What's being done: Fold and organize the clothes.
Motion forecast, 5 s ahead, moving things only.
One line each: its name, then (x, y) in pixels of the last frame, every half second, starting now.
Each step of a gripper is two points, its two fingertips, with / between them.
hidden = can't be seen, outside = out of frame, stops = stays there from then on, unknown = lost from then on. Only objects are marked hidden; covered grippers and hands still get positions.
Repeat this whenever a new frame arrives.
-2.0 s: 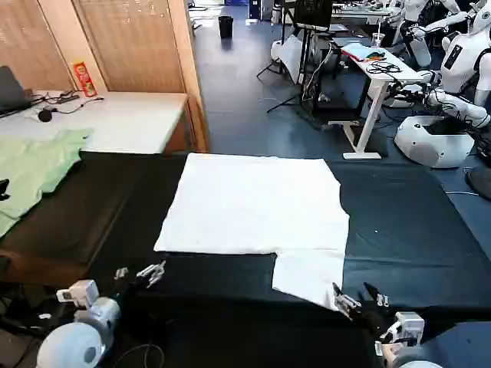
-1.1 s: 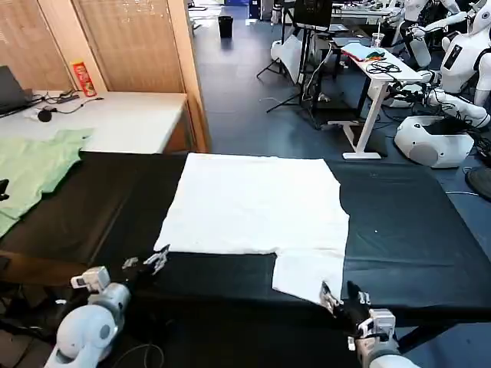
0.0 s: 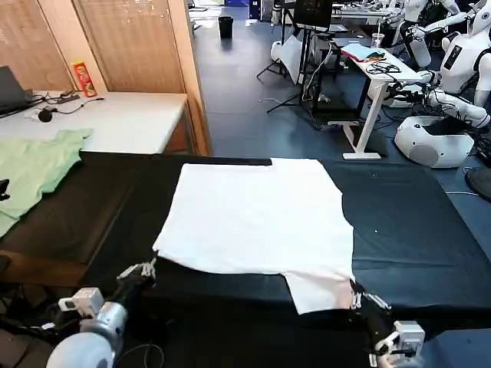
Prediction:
white T-shirt with logo: (264, 222) (262, 209) (257, 202) (257, 202) (257, 202) (257, 202) (258, 205) (260, 221) (260, 231) (259, 236) (259, 236)
robot's left gripper: (160, 248)/(160, 248) (162, 217)/(162, 217) (165, 205)/(165, 205) (159, 203)/(181, 200) (153, 211)/(176, 209) (168, 222)/(172, 222) (168, 229)/(168, 229) (157, 248)/(157, 248) (138, 264)/(165, 266) (137, 247)/(165, 247) (161, 190)/(184, 189)
robot's right gripper: (346, 255)/(347, 255) (337, 219)/(339, 219) (331, 196)/(332, 196) (323, 204)/(346, 200) (329, 230)/(351, 226) (335, 235)/(344, 233) (346, 240)/(347, 240) (356, 267)/(358, 267) (342, 285)/(371, 282) (343, 218)/(372, 215) (328, 173)/(351, 171)

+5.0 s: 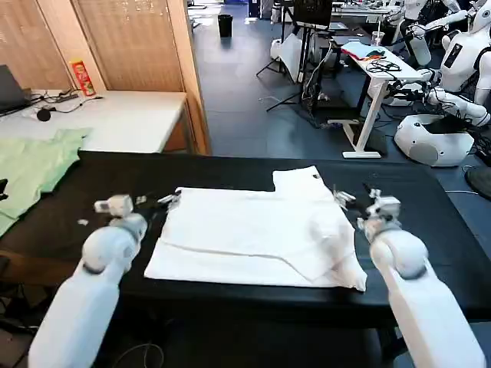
white T-shirt with logo: (259, 236) (259, 236) (259, 236) (259, 236) (257, 236) (255, 242) (254, 247) (252, 251) stops
robot's left gripper: (161, 190)/(184, 189) (172, 183)/(192, 180) (177, 188)/(195, 186) (185, 188)/(189, 187) (179, 187)/(183, 187) (167, 195)/(171, 195) (158, 215)/(162, 216) (153, 239)/(158, 239) (141, 247)/(167, 250) (142, 219)/(167, 217) (156, 218)/(176, 215)
robot's right gripper: (328, 173)/(351, 171) (317, 177)/(337, 176) (314, 183)/(332, 183) (318, 183)/(320, 183) (323, 172)/(324, 172) (340, 189)/(341, 189) (336, 228)/(338, 228) (336, 244)/(338, 243) (331, 244)/(356, 239) (341, 211)/(366, 210) (331, 215)/(351, 216)

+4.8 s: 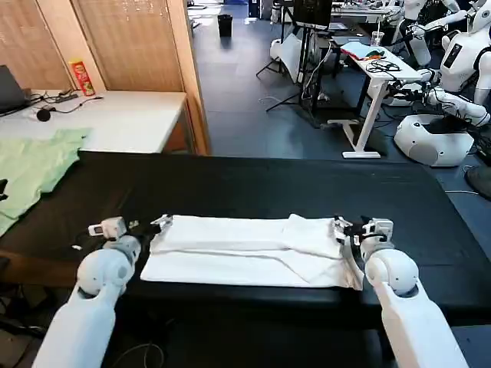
white T-shirt with logo: (252, 251) (253, 251) (258, 250) (258, 250) (259, 250) (260, 250) (249, 249) (191, 243) (199, 244) (219, 246) (224, 247)
robot's left gripper: (152, 214)/(175, 211) (166, 220)/(166, 220) (160, 208)/(183, 207) (149, 215)/(172, 213) (157, 242)/(178, 239) (165, 247)/(173, 246) (172, 244)/(172, 244) (102, 226)/(102, 226) (142, 223)/(142, 223) (236, 234)/(236, 234) (244, 236)/(266, 236)
robot's right gripper: (334, 213)/(357, 214) (338, 217)/(340, 217) (328, 216)/(352, 218) (347, 213)/(373, 216) (344, 218)/(371, 220) (339, 220)/(367, 221) (339, 217)/(367, 218) (335, 220)/(363, 221) (337, 228)/(365, 229) (335, 233)/(363, 235) (331, 236)/(359, 237)

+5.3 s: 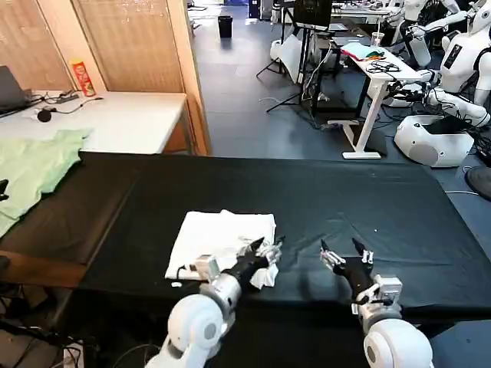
white T-shirt with logo: (224, 248) (224, 248) (224, 248) (225, 248) (226, 248) (226, 248) (203, 243) (180, 239) (140, 224) (126, 219) (165, 237)
robot's left gripper: (261, 239)/(284, 238) (224, 211)/(250, 213) (195, 222)/(221, 224) (190, 228)/(216, 230) (188, 227)/(213, 227) (176, 229)/(196, 223) (187, 238)/(187, 238) (178, 230)/(178, 230) (113, 207)/(113, 207) (123, 188)/(123, 188) (215, 223)/(241, 231)
robot's right gripper: (323, 235)/(351, 234) (275, 237)/(300, 227) (244, 245)/(265, 230) (243, 235)/(263, 222) (270, 222)/(293, 214) (280, 220)/(305, 214) (280, 221)/(305, 214) (282, 220)/(307, 214) (291, 223)/(317, 218) (288, 230)/(314, 224) (274, 239)/(298, 235)

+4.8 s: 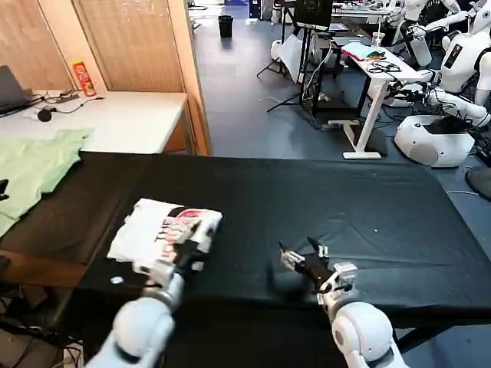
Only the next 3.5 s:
white T-shirt with logo: (164, 236) (166, 237) (169, 238) (182, 238) (214, 239) (242, 239) stops
robot's left gripper: (175, 214)/(202, 221) (216, 221)/(243, 230) (191, 218)/(218, 225) (184, 216)/(212, 223) (179, 219)/(207, 224) (173, 223)/(200, 226) (161, 234)/(190, 237) (142, 274)/(173, 276)
robot's right gripper: (284, 237)/(309, 233) (253, 241)/(276, 237) (215, 240)/(236, 236) (218, 240)/(220, 240) (257, 236)/(258, 236) (284, 236)/(306, 225) (307, 250)/(334, 240) (328, 285)/(360, 280)

